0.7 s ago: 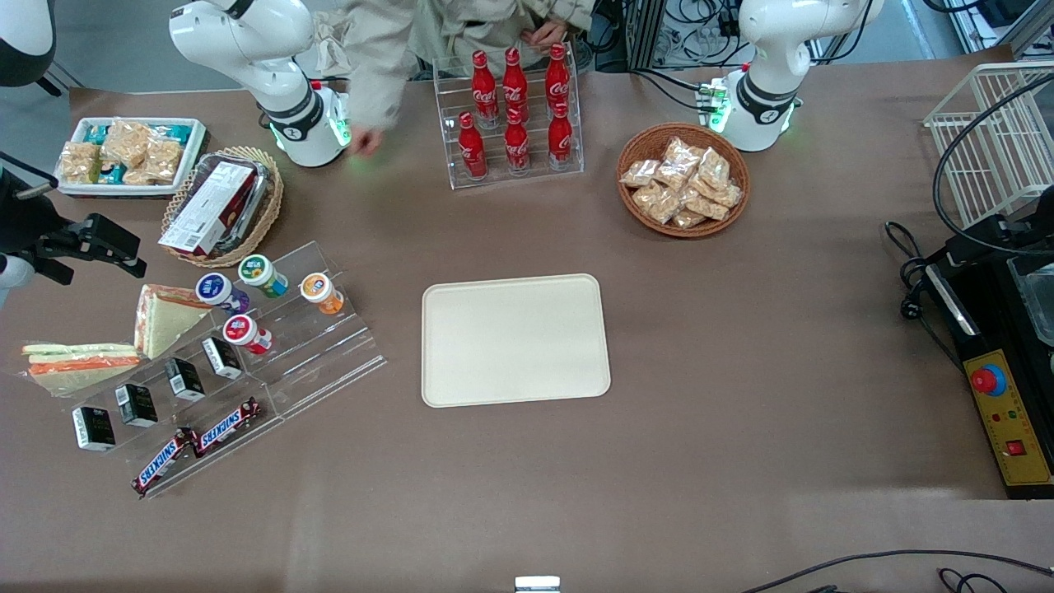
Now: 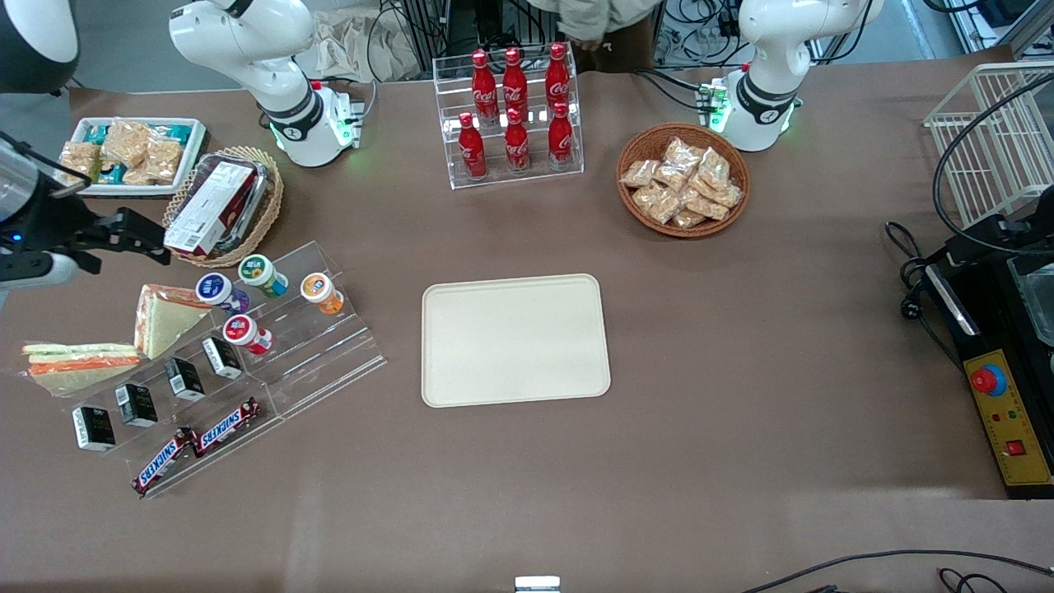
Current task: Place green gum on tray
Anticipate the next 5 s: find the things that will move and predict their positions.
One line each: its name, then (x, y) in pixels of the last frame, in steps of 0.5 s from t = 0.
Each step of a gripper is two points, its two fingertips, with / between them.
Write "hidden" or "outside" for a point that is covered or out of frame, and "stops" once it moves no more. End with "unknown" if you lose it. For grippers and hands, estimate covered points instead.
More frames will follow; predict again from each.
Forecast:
green gum bottle: (262, 275) (262, 275) (263, 276) (264, 277) (266, 278) (263, 279) (236, 265) (242, 250) (328, 265) (413, 280) (452, 293)
gripper: (101, 268)/(165, 260) (171, 255)/(227, 246) (209, 264)/(259, 256) (228, 272)/(275, 264) (236, 276)/(280, 271) (252, 278)/(280, 275) (218, 270)/(250, 267) (179, 216)/(218, 211) (316, 211)/(353, 214) (409, 261)/(440, 269) (447, 283)/(472, 292)

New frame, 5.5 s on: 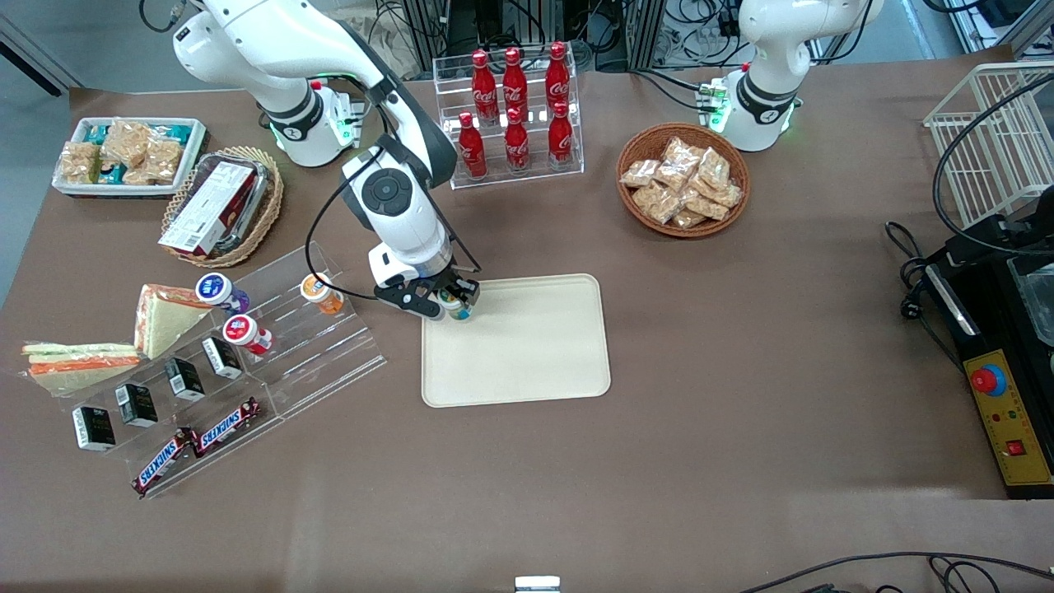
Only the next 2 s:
gripper: (444, 297)/(468, 305) (438, 302)/(465, 311) (431, 299)/(469, 312) (423, 295)/(465, 307) (371, 240)/(428, 244)

